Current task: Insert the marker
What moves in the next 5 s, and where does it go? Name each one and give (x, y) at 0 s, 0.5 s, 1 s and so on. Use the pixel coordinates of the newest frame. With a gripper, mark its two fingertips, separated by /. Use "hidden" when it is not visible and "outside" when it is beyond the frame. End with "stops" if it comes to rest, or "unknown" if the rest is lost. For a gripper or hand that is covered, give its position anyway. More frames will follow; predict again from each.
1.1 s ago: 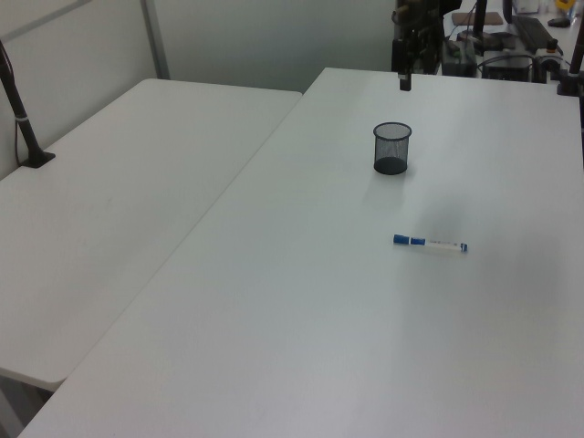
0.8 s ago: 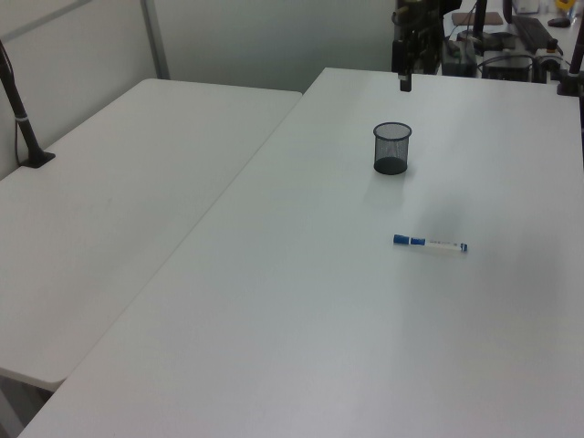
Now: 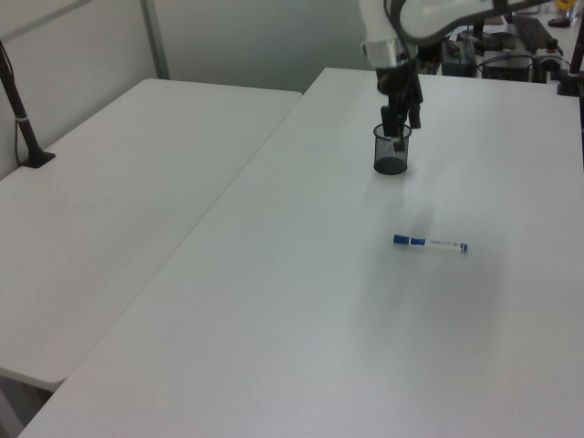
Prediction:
blue and white marker: (430, 244) (430, 244) (430, 244) (430, 243) (428, 239) (409, 197) (409, 118) (402, 84) (390, 86) (381, 103) (384, 119)
gripper: (416, 128)/(402, 148) (414, 184)/(406, 208) (413, 224)/(408, 248) (406, 236)/(403, 250) (404, 239)/(403, 244) (383, 188)/(381, 193) (387, 105)/(383, 109) (385, 65)/(381, 68) (374, 62)/(369, 65) (369, 85)/(364, 88) (371, 103)/(366, 105)

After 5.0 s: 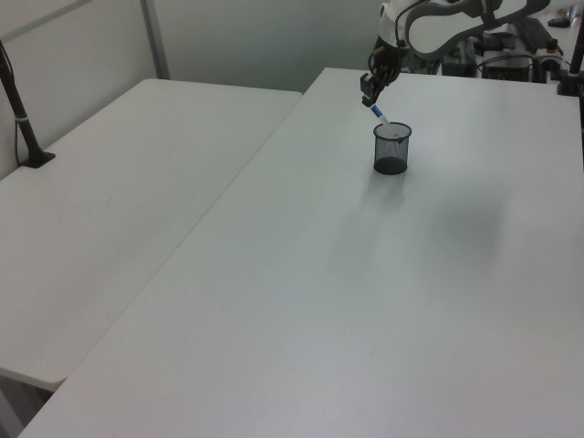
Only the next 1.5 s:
blue and white marker: (384, 120) (389, 140) stops
gripper: (371, 103)/(367, 105) (378, 98)/(362, 108) (396, 95)/(378, 106) (420, 84)/(400, 98)

